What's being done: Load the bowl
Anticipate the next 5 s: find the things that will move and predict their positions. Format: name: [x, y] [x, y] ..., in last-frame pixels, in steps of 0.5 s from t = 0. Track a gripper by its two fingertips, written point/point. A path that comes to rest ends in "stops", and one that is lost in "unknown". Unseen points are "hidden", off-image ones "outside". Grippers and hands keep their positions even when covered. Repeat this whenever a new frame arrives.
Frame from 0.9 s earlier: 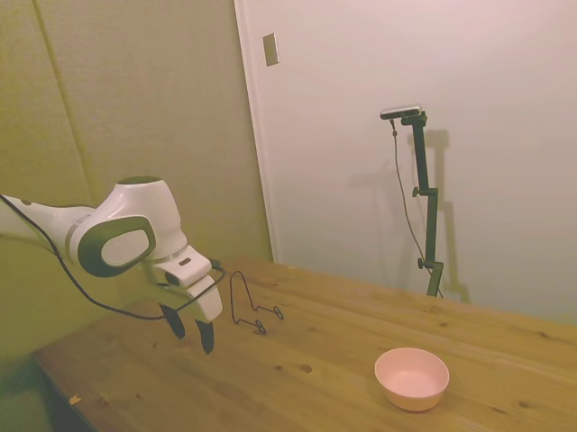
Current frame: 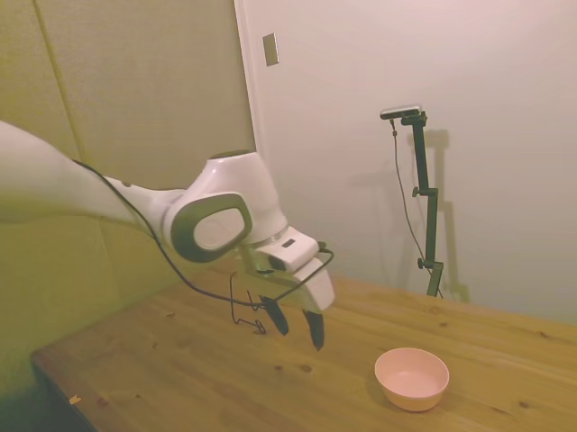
pink bowl: [412, 379] [412, 379] [412, 379] [412, 379] [412, 379] [413, 379] [407, 373] [363, 329] [303, 291] [268, 281] [257, 287]
robot gripper with black fingers: [285, 335]/[319, 350] [350, 337]/[387, 353] [365, 359]/[401, 377] [370, 367]/[401, 384] [376, 373]/[395, 385] [382, 370]/[392, 377] [379, 364]/[383, 366] [338, 318]/[341, 320] [281, 279]/[283, 281] [248, 265]/[251, 267] [239, 270]/[242, 272]

